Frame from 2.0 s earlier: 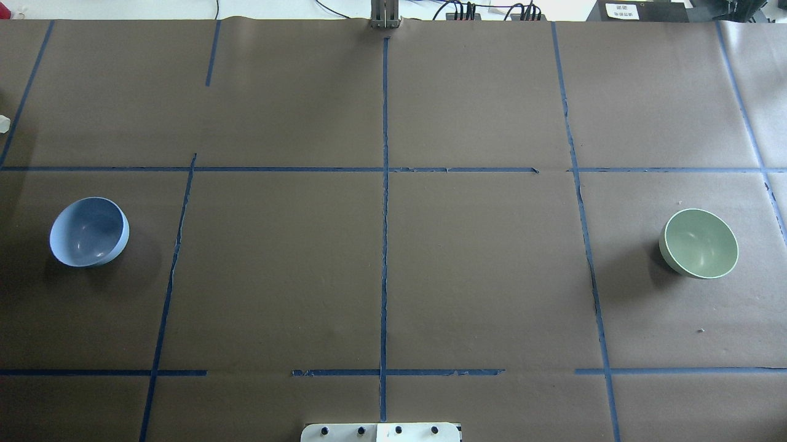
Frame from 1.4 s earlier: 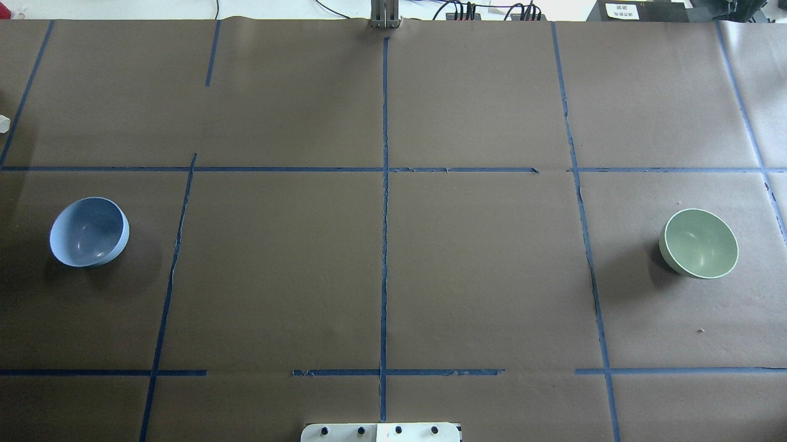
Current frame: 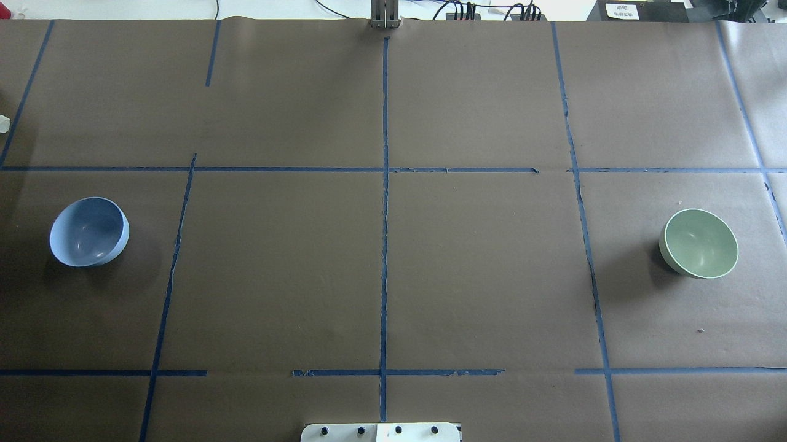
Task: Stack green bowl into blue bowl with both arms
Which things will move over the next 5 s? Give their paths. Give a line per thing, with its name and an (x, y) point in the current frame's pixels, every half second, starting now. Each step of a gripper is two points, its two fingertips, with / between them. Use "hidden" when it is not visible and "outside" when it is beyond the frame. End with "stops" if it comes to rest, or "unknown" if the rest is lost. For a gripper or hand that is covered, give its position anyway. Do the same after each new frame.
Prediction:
blue bowl: (90, 232) (90, 232) (90, 232) (90, 232) (101, 234) (182, 230) (291, 223) (370, 231) (387, 242) stops
robot's left gripper: outside outside/(32, 199) (30, 228)/(74, 221) (48, 239)/(86, 234) (71, 241)/(75, 240) (109, 218)/(111, 217) (246, 208)/(248, 207) (344, 249)/(346, 248) (350, 251)/(357, 248) (294, 224)/(334, 206) (216, 187)/(264, 164)

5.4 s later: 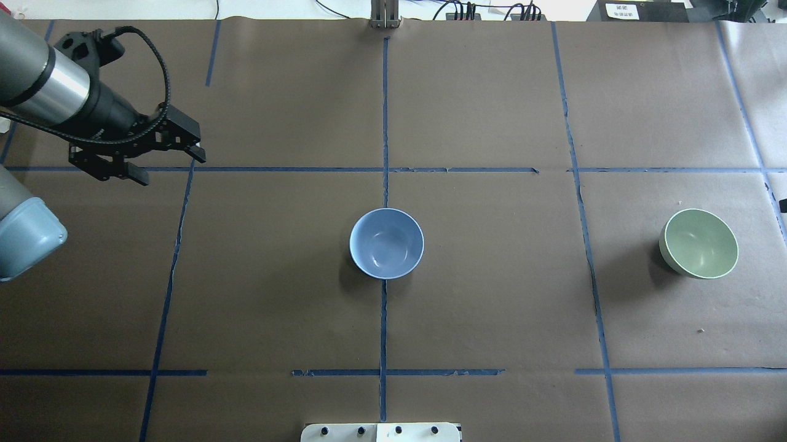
green bowl: (698, 243) (698, 243) (698, 242) (695, 239) (673, 209) (594, 156) (476, 135) (395, 197) (383, 230) (384, 236) (385, 241)
robot's left gripper: (150, 179)/(201, 159) (88, 177)/(143, 163) (83, 177)/(138, 163) (83, 178)/(138, 165) (84, 179)/(139, 166) (74, 181)/(130, 168) (59, 187)/(115, 177) (50, 188)/(107, 178) (44, 180)/(102, 171) stops
robot's right gripper: (775, 202)/outside (720, 224)/(756, 231) (701, 238)/(735, 244) (705, 242)/(714, 244) (702, 226)/(704, 226) (621, 156)/(622, 157) (489, 154)/(490, 155) (419, 211)/(421, 211) (415, 241)/(417, 241) (415, 236)/(419, 237) (412, 205)/(453, 219)

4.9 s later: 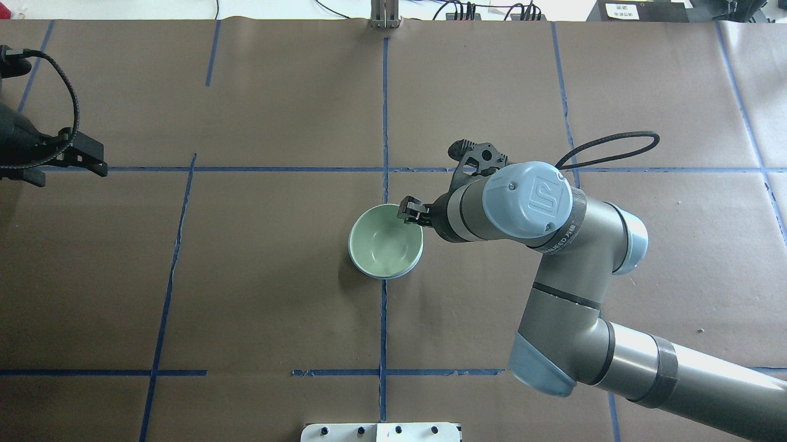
robot's left gripper: (44, 180)/(103, 171) (61, 168)/(118, 162) (15, 169)/(74, 163) outside outside outside stops
robot's right gripper: (407, 216)/(441, 227) (455, 167)/(503, 179) (613, 138)/(660, 132) (761, 164)/outside outside outside outside outside outside stops

